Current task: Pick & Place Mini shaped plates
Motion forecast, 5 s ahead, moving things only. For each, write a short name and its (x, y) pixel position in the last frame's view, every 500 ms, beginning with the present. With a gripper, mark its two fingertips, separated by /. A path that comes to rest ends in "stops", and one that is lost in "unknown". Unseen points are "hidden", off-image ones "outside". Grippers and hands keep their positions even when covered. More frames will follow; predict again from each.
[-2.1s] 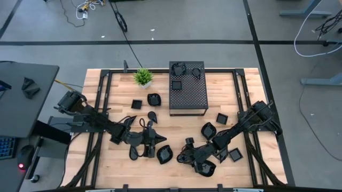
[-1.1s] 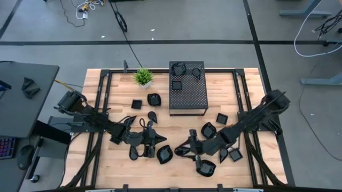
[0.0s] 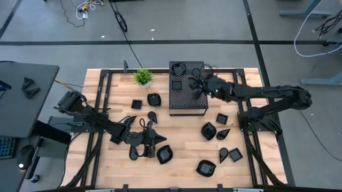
black teardrop mini plate: (192, 83) (194, 74) stops
robot's right gripper: (189, 84)/(195, 80) (190, 75)/(196, 71) (193, 71)/(200, 68) (192, 73)/(200, 70) (191, 74)/(199, 72) (191, 73)/(199, 71) (192, 72)/(200, 70) (193, 72)/(200, 70) (193, 72)/(201, 70) (192, 72)/(201, 70) (190, 71)/(198, 69)

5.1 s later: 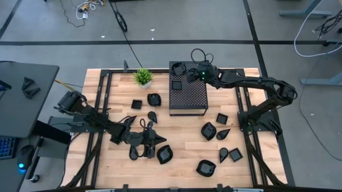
robot's right gripper: (190, 71)/(199, 69) (193, 76)/(201, 73) (190, 80)/(198, 77) (193, 78)/(200, 76) (190, 79)/(197, 76) (189, 80)/(197, 77) (189, 76)/(197, 73) (190, 75)/(197, 72) (188, 74)/(195, 71) stops

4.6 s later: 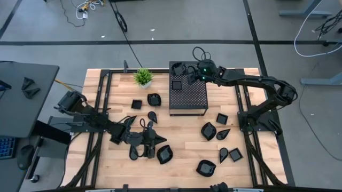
robot's right gripper: (187, 74)/(195, 71) (189, 75)/(196, 72) (186, 82)/(193, 78) (183, 85)/(188, 79) (189, 109)/(193, 100) (199, 152)/(200, 140) (207, 144)/(209, 133) (207, 146)/(210, 136) (208, 145)/(208, 134) (208, 145)/(207, 137) (207, 142)/(207, 138)

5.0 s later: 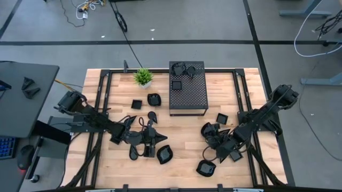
black leaf-shaped mini plate: (208, 131) (205, 131) (200, 130) (187, 130) (178, 88) (177, 69) stops
robot's right gripper: (207, 142)/(207, 138) (207, 141)/(207, 140) (203, 138)/(203, 137) (191, 139)/(191, 138) (178, 91)/(179, 90) (174, 71)/(175, 70) stops

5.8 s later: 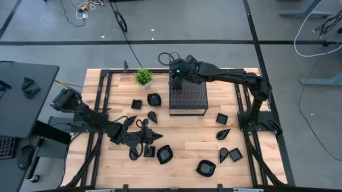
robot's right gripper: (173, 73)/(177, 67) (170, 78)/(171, 76) (173, 76)/(173, 76) (173, 75)/(174, 75) (175, 74)/(175, 74) (175, 75)/(175, 74) (174, 75)/(175, 75) (175, 75)/(175, 75) (175, 76)/(176, 75) (174, 72)/(175, 72) (173, 106)/(173, 106)

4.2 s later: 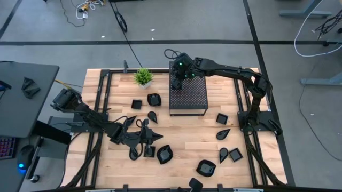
robot's right gripper: (175, 75)/(175, 75) (174, 77)/(174, 76) (178, 131)/(178, 131) (202, 153)/(202, 152) (224, 156)/(227, 152) (230, 158)/(234, 155) stops

